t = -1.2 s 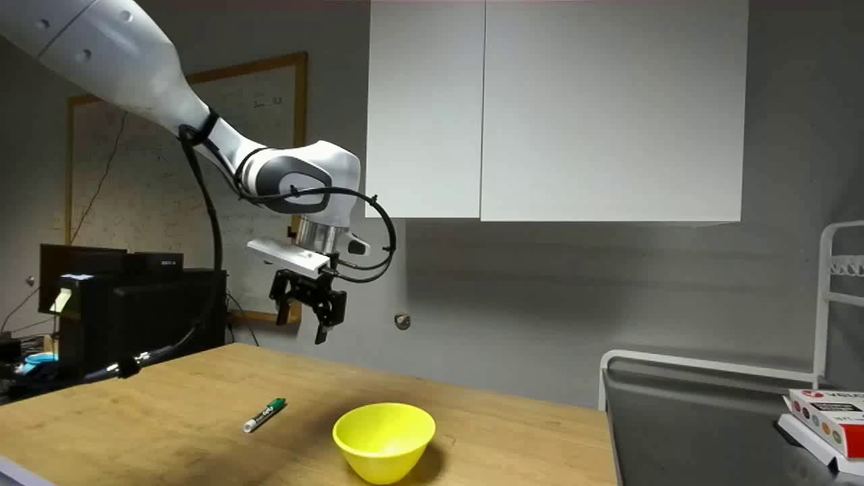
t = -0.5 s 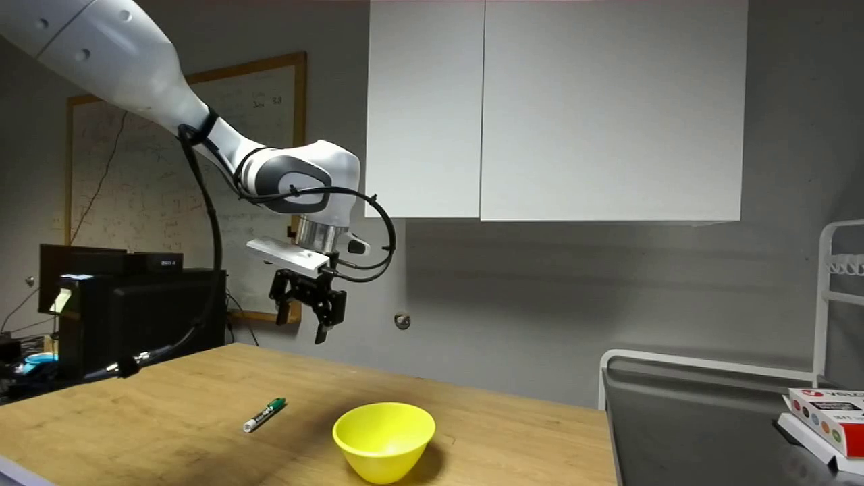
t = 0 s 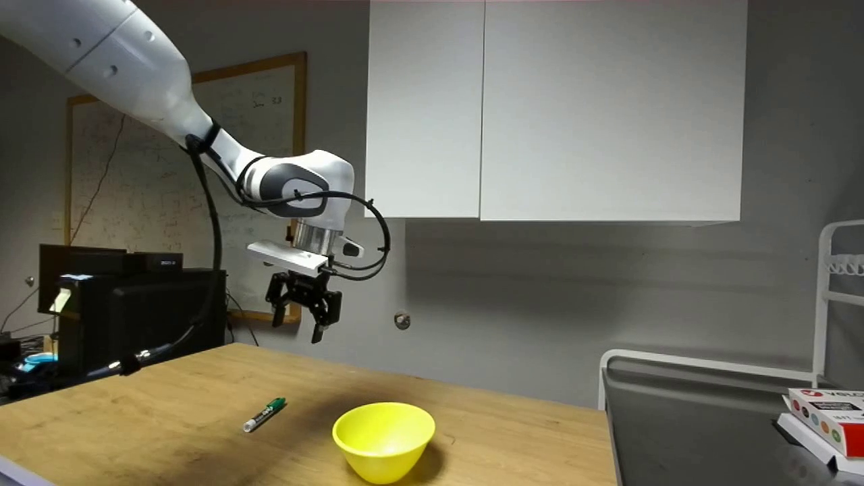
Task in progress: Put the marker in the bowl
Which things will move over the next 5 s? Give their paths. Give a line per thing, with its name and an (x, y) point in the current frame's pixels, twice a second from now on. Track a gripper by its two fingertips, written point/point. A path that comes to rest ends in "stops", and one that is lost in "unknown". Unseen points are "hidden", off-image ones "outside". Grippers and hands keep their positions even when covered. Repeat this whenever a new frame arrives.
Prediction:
green-capped marker: (265, 414) (265, 414) (265, 414) (265, 414) (265, 415) (269, 416) (287, 391) (312, 370) (334, 378) (354, 387) (364, 396)
gripper: (314, 343)/(278, 328) (305, 346)/(269, 339) (298, 366)/(264, 361) (296, 401)/(264, 394) (288, 421)/(260, 415) (275, 422)/(266, 420) (287, 402)/(280, 401) (320, 355)/(315, 354) (345, 357)/(343, 355) (351, 396)/(351, 394) (356, 407)/(357, 405)

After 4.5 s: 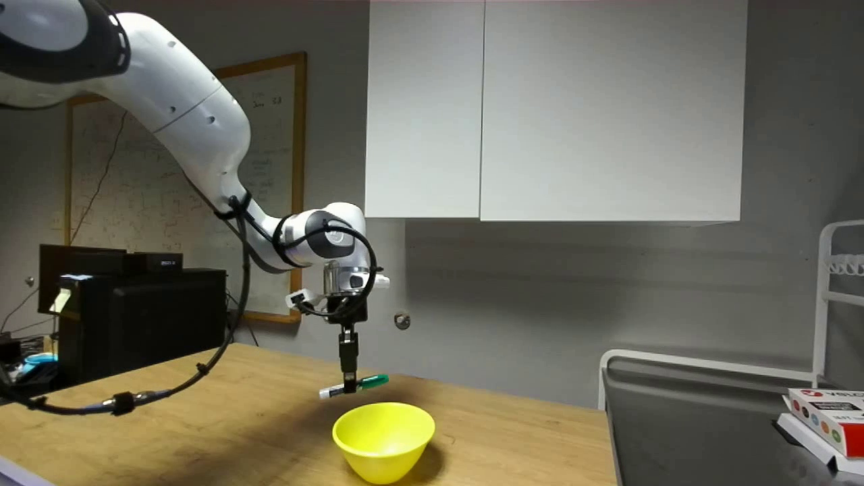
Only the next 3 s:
green-capped marker: (354, 386) (363, 395) (373, 404) (381, 414) (390, 413) (400, 411) (393, 442)
gripper: (351, 394)/(351, 392) (355, 407)/(357, 405) (367, 411)/(369, 409) (375, 425)/(378, 423) (382, 416)/(385, 415) (394, 418)/(399, 417) (389, 435)/(396, 435)

